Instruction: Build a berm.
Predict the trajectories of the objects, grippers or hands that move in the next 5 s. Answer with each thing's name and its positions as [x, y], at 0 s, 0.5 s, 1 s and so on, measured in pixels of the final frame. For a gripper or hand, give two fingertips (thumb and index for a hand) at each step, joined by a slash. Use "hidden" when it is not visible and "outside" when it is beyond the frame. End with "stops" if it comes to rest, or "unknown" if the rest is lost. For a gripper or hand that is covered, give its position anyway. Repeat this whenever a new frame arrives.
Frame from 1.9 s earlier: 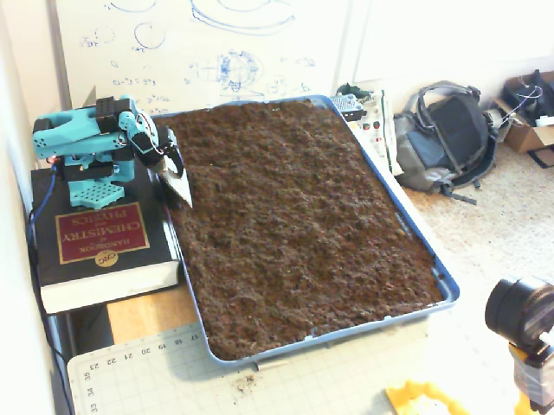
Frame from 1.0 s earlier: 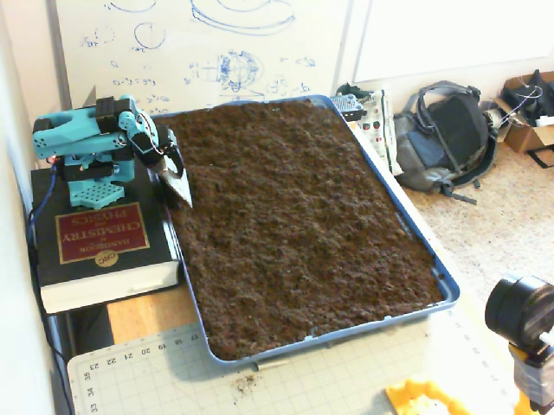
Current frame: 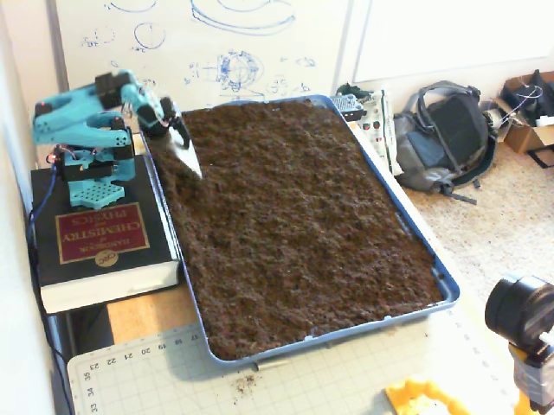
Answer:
gripper with trowel blade: [202, 178]/[187, 148] [206, 152]/[197, 114] [194, 163]/[192, 127] [174, 172]/[181, 138] [175, 176]/[185, 142] [184, 177]/[196, 146] [195, 177]/[208, 147] [220, 174]/[226, 142] [240, 175]/[242, 140] [236, 176]/[239, 139] [217, 176]/[222, 140]

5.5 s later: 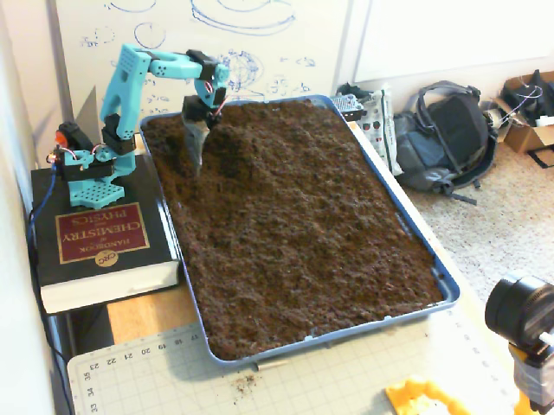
gripper with trowel blade: [197, 176]/[206, 140] [200, 179]/[210, 147] [211, 178]/[221, 146] [232, 170]/[236, 135] [250, 149]/[247, 114] [218, 158]/[224, 123] [194, 182]/[209, 147] [198, 196]/[214, 164] [211, 201]/[224, 168] [239, 192]/[244, 155] [267, 166]/[261, 130]

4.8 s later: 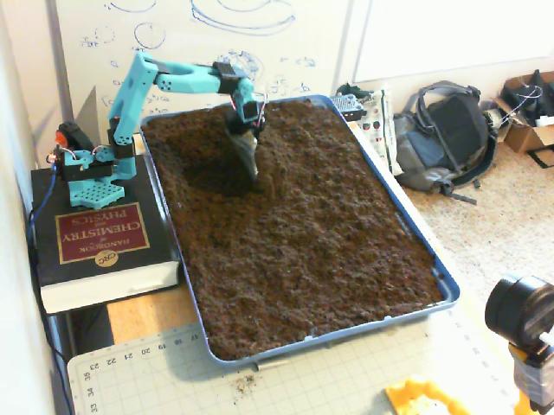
gripper with trowel blade: [255, 186]/[256, 147] [251, 173]/[246, 137] [193, 214]/[204, 177] [207, 225]/[213, 191] [212, 232]/[222, 200] [217, 234]/[231, 202] [223, 233]/[237, 200] [256, 211]/[259, 177] [277, 183]/[269, 147] [228, 190]/[235, 150] [218, 235]/[229, 199]

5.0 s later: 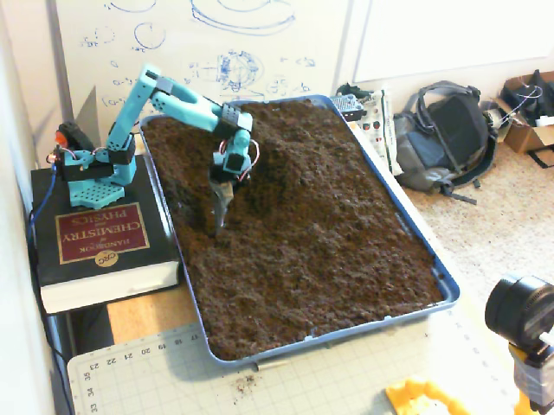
gripper with trowel blade: [218, 235]/[229, 199] [215, 241]/[230, 211] [254, 232]/[262, 196] [288, 210]/[285, 174] [324, 160]/[306, 130] [328, 137]/[308, 110] [325, 145]/[303, 122] [319, 150]/[298, 130] [308, 152]/[292, 132] [293, 154]/[282, 134] [275, 156]/[271, 134]
human hand: outside outside outside outside [548, 41]/[545, 47] [519, 52]/[512, 63] [466, 55]/[459, 67] [428, 55]/[421, 70] [419, 54]/[413, 71] stops

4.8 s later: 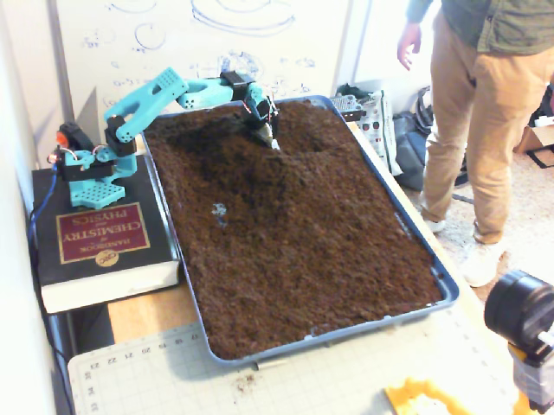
gripper with trowel blade: [282, 156]/[275, 136] [282, 152]/[275, 127] [318, 142]/[300, 116] [350, 147]/[323, 125] [349, 169]/[322, 149] [336, 181]/[314, 160] [319, 183]/[303, 161] [299, 183]/[292, 160] [288, 184]/[285, 159] [303, 175]/[295, 144] [363, 154]/[338, 129]
human hand: [415, 54]/[409, 70] [424, 59]/[418, 75] [459, 69]/[454, 84] [498, 73]/[492, 86] outside outside outside outside outside outside outside

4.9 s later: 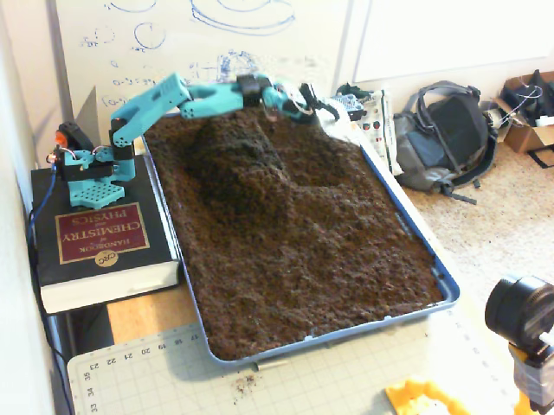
gripper with trowel blade: [361, 145]/[337, 119] [369, 190]/[345, 166] [356, 212]/[336, 188] [338, 226]/[323, 201] [316, 225]/[307, 200] [311, 218]/[303, 192] [324, 205]/[312, 175] [317, 193]/[307, 161] [243, 195]/[248, 158] [201, 210]/[215, 174] [216, 222]/[225, 183]

